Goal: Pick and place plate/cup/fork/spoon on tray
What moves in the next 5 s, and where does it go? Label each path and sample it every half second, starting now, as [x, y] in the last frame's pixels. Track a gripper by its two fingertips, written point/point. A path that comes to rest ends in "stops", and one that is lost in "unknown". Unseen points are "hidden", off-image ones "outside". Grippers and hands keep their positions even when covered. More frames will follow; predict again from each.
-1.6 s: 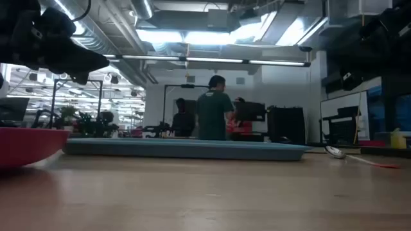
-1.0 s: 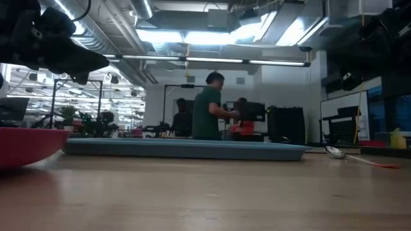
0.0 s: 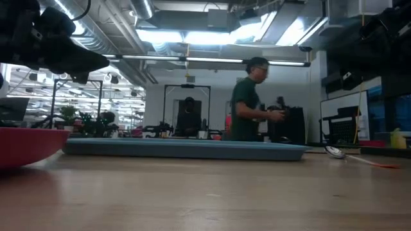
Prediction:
robot's left gripper: [108, 62]/[106, 60] [113, 45]/[112, 43] [114, 51]/[113, 50] stops
robot's right gripper: [326, 49]/[322, 53] [331, 12]/[327, 17] outside outside outside outside [405, 10]/[395, 18] outside outside/[403, 44] outside outside

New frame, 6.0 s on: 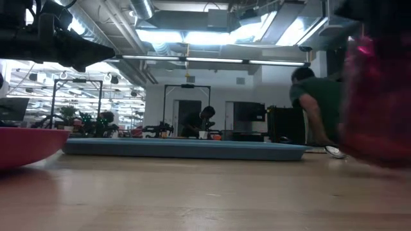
red translucent cup: [383, 103] [289, 52] [243, 89] [242, 116] [246, 125] [247, 126] [246, 126] [245, 127] stops
robot's right gripper: [363, 58]/[363, 58] [267, 37]/[267, 37] [240, 83]/[240, 83] [244, 109]/[244, 109] [244, 110]/[244, 110] [245, 111]/[246, 111] [245, 111]/[245, 111] [244, 110]/[244, 111] [243, 110]/[245, 111] [242, 99]/[244, 100] [268, 67]/[268, 70]

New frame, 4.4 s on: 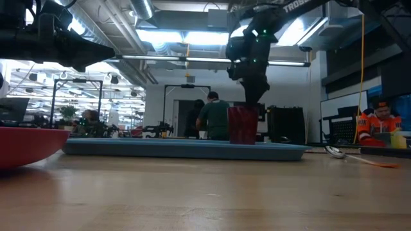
fork with orange handle: hidden hidden hidden hidden hidden hidden hidden [395, 132] [341, 109] [312, 115] [292, 128]
robot's right gripper: [244, 104]/[246, 105] [260, 75]/[261, 77] [332, 81]/[334, 82] [396, 110]/[406, 111] outside outside outside outside [319, 101]/[319, 101] [268, 123]/[268, 123] [264, 135]/[264, 135]

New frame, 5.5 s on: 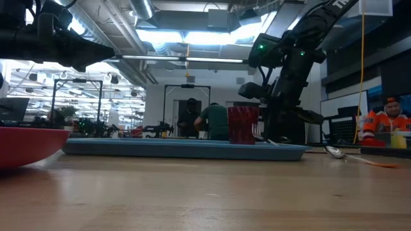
robot's right gripper: [260, 136]/[262, 137] [265, 138]/[267, 139] [265, 139]/[268, 140] [265, 145]/[268, 146] [259, 142]/[267, 146] [255, 124]/[263, 128] [251, 138]/[259, 142] [252, 144]/[260, 147] [257, 146]/[265, 149] [260, 144]/[268, 147] [284, 130]/[293, 132]

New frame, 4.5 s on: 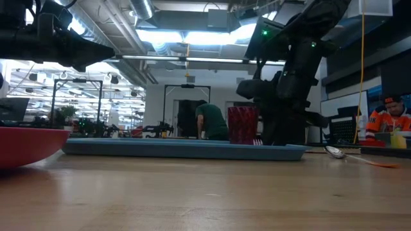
spoon with orange handle: [358, 158] [358, 158] [358, 158] [358, 158] [358, 158] [360, 158] [345, 147] [304, 121] [247, 131] [244, 139] [250, 143]
robot's right gripper: [260, 144]/[268, 147] [284, 130]/[293, 132] [325, 132]/[335, 132] [338, 146]/[349, 146] [341, 156]/[353, 157] [347, 157]/[353, 157] [345, 152]/[346, 153] [297, 116]/[298, 116] [242, 129]/[242, 129] [236, 137]/[237, 137] [244, 144]/[247, 144]

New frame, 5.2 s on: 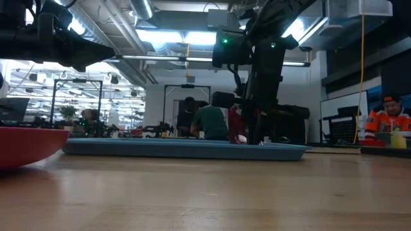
robot's right gripper: [245, 144]/[248, 144] [248, 143]/[251, 144] [244, 143]/[247, 143] [247, 143]/[250, 144] [248, 144]/[251, 144] [249, 143]/[252, 144] [249, 143]/[252, 144] [249, 144]/[253, 144] [247, 143]/[253, 144] [240, 142]/[251, 143] [235, 138]/[246, 140]

